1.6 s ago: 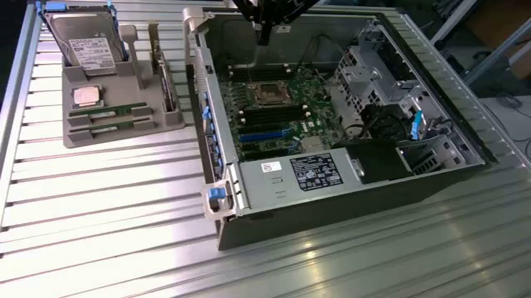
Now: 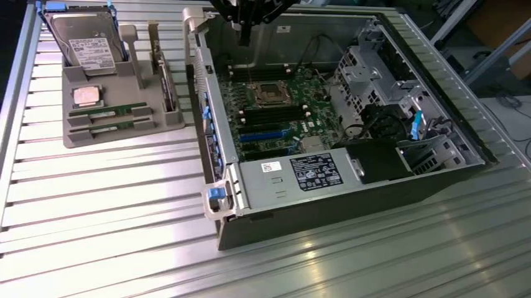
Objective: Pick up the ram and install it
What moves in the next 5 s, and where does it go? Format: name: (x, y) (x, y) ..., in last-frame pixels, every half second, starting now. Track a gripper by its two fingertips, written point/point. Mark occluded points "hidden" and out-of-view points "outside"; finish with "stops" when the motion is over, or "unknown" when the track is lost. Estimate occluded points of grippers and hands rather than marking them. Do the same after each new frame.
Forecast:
gripper: (241, 46)/(247, 46) (235, 46)/(241, 46) (229, 46)/(236, 46) (223, 46)/(230, 46) (215, 46)/(221, 46) (200, 46)/(207, 46) (192, 47)/(198, 47) (185, 47)/(191, 47) (178, 47)/(185, 47) (172, 47)/(178, 47) (166, 47)/(172, 47)

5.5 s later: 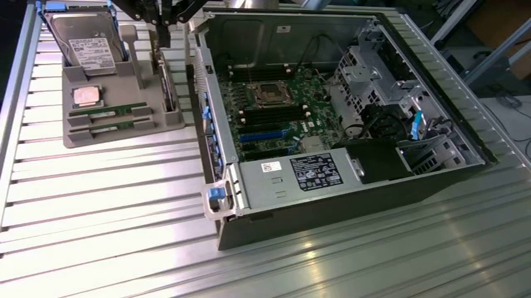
gripper: (161, 48)/(168, 47) (154, 48)/(160, 48) (146, 48)/(152, 48) (137, 48)/(144, 48) (129, 48)/(135, 48) (120, 48)/(126, 48) (110, 49)/(116, 48) (102, 49)/(108, 49) stops

